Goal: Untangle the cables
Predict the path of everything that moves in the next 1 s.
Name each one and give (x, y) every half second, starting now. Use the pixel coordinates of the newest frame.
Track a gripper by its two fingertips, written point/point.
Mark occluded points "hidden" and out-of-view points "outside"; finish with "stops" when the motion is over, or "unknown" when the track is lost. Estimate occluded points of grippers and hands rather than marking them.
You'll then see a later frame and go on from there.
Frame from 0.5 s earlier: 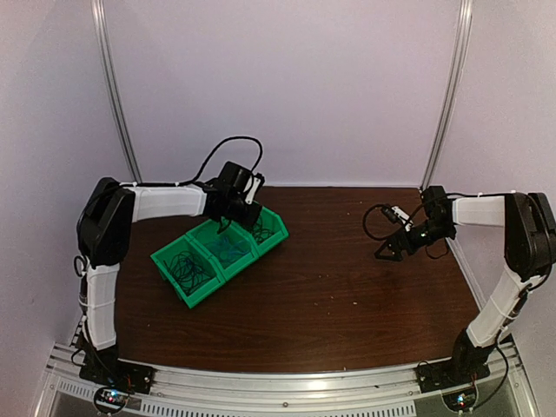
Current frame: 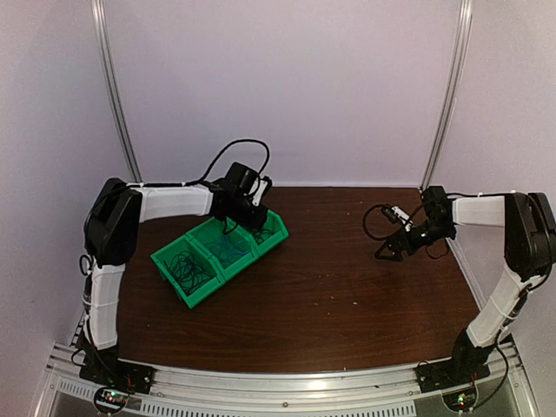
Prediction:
robot's left gripper: (260, 219)/(265, 220) (238, 179)/(256, 186) (176, 155)/(201, 161)
robot's right gripper: (376, 256)/(389, 248) (383, 231)/(397, 220) (406, 163)/(432, 156)

